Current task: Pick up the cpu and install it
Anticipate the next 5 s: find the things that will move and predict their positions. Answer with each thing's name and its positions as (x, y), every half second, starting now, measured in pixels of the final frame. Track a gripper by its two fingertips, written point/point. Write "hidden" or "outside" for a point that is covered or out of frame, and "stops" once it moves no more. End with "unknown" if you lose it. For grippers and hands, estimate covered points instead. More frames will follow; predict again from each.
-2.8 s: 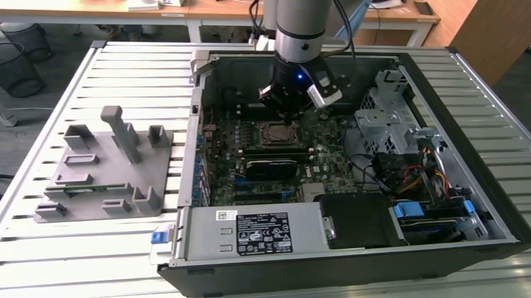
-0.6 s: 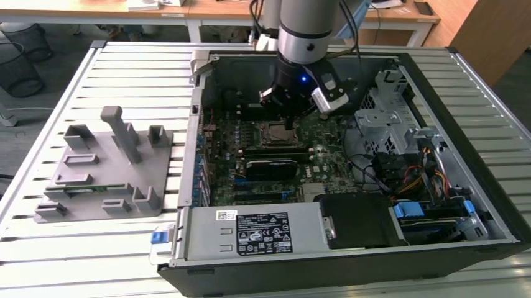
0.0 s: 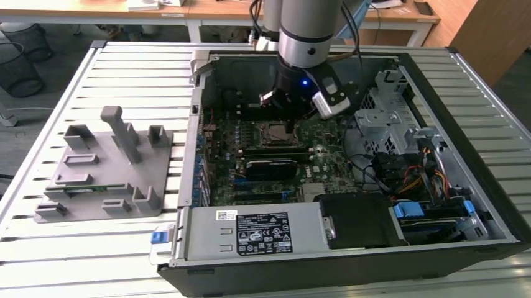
gripper: (288, 135)/(288, 135) (287, 136)/(287, 136) (284, 137)/(284, 137) (283, 140)/(283, 140) (279, 141)/(279, 141) (276, 142)/(276, 142) (275, 144)/(275, 144) (274, 144)/(274, 144) stops

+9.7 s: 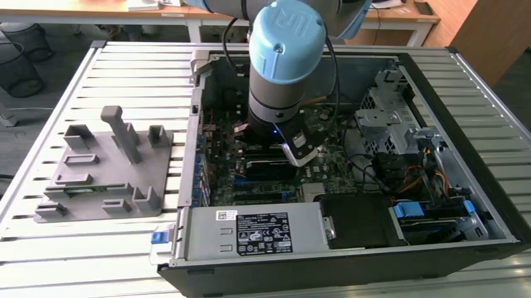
gripper: (264, 151)/(264, 151) (263, 151)/(263, 151) (262, 151)/(261, 151) (261, 150)/(260, 150) (260, 149)/(260, 149) (260, 149)/(260, 149) (260, 149)/(259, 149) (260, 148)/(259, 148) (260, 146)/(259, 146) stops

